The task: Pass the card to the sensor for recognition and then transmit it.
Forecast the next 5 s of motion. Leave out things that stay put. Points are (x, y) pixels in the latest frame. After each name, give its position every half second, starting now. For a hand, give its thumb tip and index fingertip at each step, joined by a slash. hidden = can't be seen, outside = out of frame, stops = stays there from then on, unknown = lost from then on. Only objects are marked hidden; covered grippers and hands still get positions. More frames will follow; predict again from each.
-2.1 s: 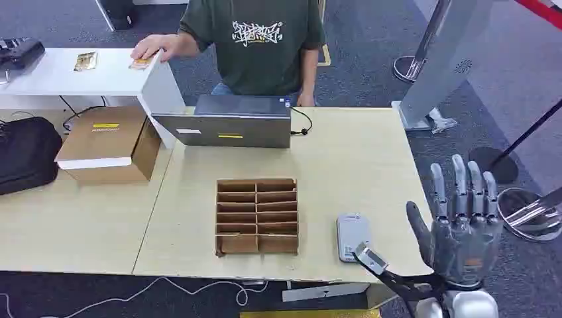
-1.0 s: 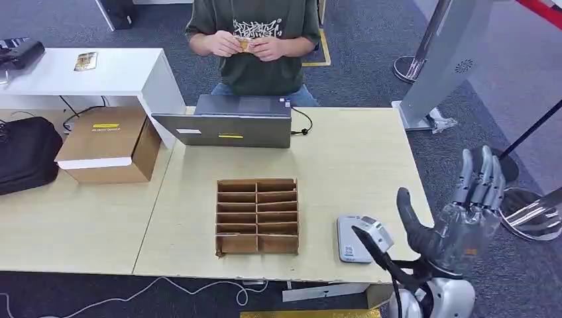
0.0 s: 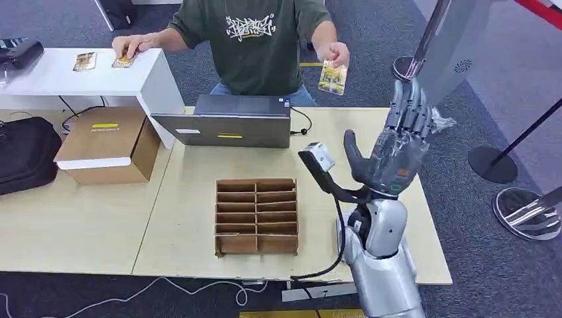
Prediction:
yellow picture card: (333, 77) (317, 86) (301, 94) (285, 103) hidden hidden hidden hidden (360, 122) (366, 149) (370, 184)
right robot hand: (350, 132)/(398, 82) (330, 121)/(359, 73) (310, 110)/(321, 64) (291, 98)/(282, 55) (297, 99)/(294, 83) (306, 99)/(305, 83) (330, 100)/(334, 88) (346, 111)/(352, 102) (362, 121)/(371, 116) (374, 152)/(384, 149) (378, 187)/(389, 184)
human hand on the right: (333, 58)/(336, 66) (317, 69)/(321, 76) (301, 79)/(305, 87) (284, 90)/(290, 97) (282, 95)/(290, 102) (290, 96)/(298, 104) (300, 107)/(308, 113) stops

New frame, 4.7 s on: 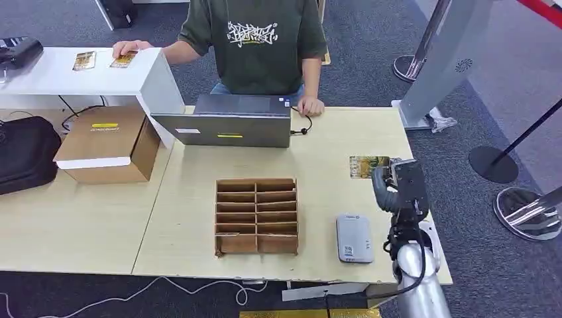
yellow picture card: (370, 167) (371, 196) (373, 205) (376, 212) (371, 224) (361, 231) (357, 225) (358, 219) (379, 204) (413, 181) (447, 158)
right robot hand: (378, 170)/(388, 167) (378, 199)/(389, 195) (380, 207)/(391, 203) (383, 213)/(393, 210) (378, 226)/(388, 221) (370, 232)/(379, 228) (365, 226)/(374, 222) (365, 219)/(374, 216) (386, 208)/(395, 203) (420, 189)/(429, 183) (454, 171)/(463, 163)
human hand on the right: (298, 108)/(305, 114) (298, 108)/(305, 114) (298, 108)/(305, 114) (298, 108)/(305, 114) (298, 108)/(305, 114) (297, 108)/(304, 114) (296, 109)/(303, 115) (296, 110)/(303, 116) (299, 99)/(303, 108) (304, 82)/(304, 94) (310, 65)/(305, 80)

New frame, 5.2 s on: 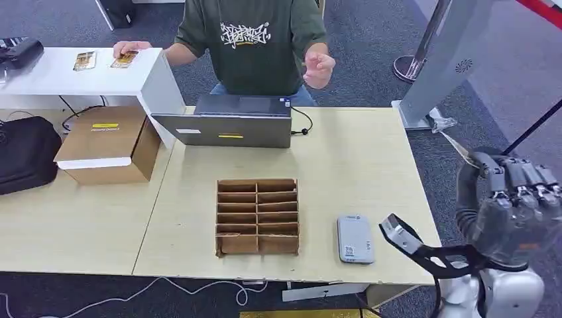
yellow picture card: (460, 149) (458, 135) (422, 121) (341, 40) hidden hidden hidden (280, 82) (265, 70) (180, 54) (135, 52)
right robot hand: (468, 163)/(477, 156) (459, 145)/(467, 135) (431, 134)/(435, 124) (341, 54)/(344, 42) (281, 94)/(270, 86) (283, 95)/(272, 85) (285, 95)/(273, 78) (286, 95)/(274, 70) (294, 95)/(282, 64) (304, 91)/(293, 53) (314, 87)/(305, 41)
human hand on the right: (312, 58)/(306, 75) (327, 58)/(333, 66) (324, 56)/(331, 64) (335, 40)/(337, 57) (302, 62)/(310, 71) (294, 77)/(300, 86) (293, 75)/(297, 84) (293, 73)/(295, 83) (276, 68)/(275, 76) (189, 48)/(188, 59) (149, 40)/(147, 44)

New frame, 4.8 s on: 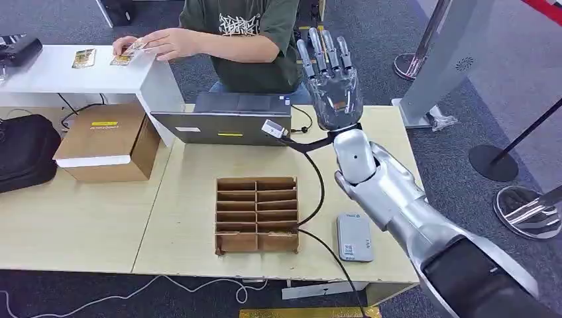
right robot hand: (311, 87)/(300, 41) (318, 87)/(311, 40) (340, 98)/(348, 47) (362, 110)/(385, 55) (372, 126)/(404, 75) (402, 156)/(433, 110) (396, 186)/(431, 141) (390, 217)/(429, 173) (376, 242)/(410, 196) (365, 262)/(391, 211) (341, 269)/(361, 217)
human hand on the right: (143, 40)/(143, 50) (158, 40)/(153, 36) outside outside outside outside outside outside outside outside outside

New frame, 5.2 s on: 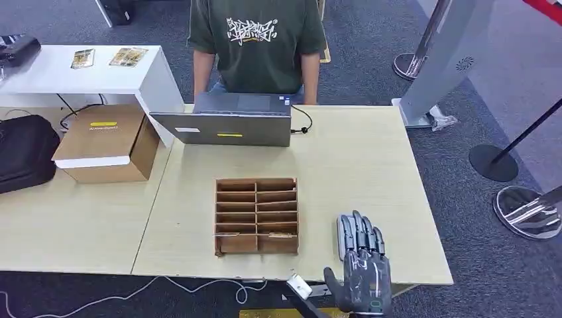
right robot hand: (328, 270)/(344, 217) (316, 261)/(328, 209) (310, 260)/(319, 208) (299, 256)/(302, 204) (293, 254)/(296, 202) (293, 254)/(295, 201) (292, 254)/(295, 200) (288, 256)/(289, 209) (289, 247)/(291, 196) (288, 245)/(291, 193) (287, 249)/(288, 196)

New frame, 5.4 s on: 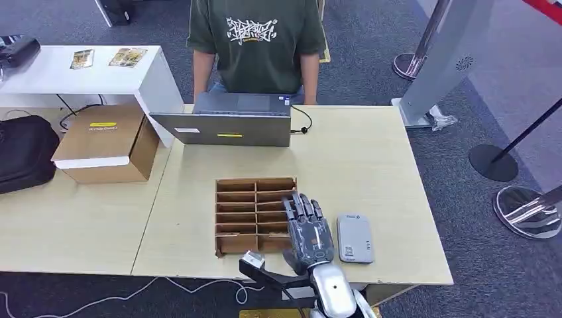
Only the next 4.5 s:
yellow picture card: (280, 235) (280, 235) (280, 235) (280, 235) (280, 235) (280, 235) (280, 235) (287, 231) (305, 223) (322, 215)
right robot hand: (286, 251)/(285, 199) (284, 252)/(283, 201) (286, 255)/(284, 205) (290, 259)/(287, 210) (288, 257)/(284, 213) (288, 250)/(284, 217) (287, 242)/(284, 221) (294, 235)/(291, 221) (313, 226)/(310, 214) (331, 218)/(328, 207)

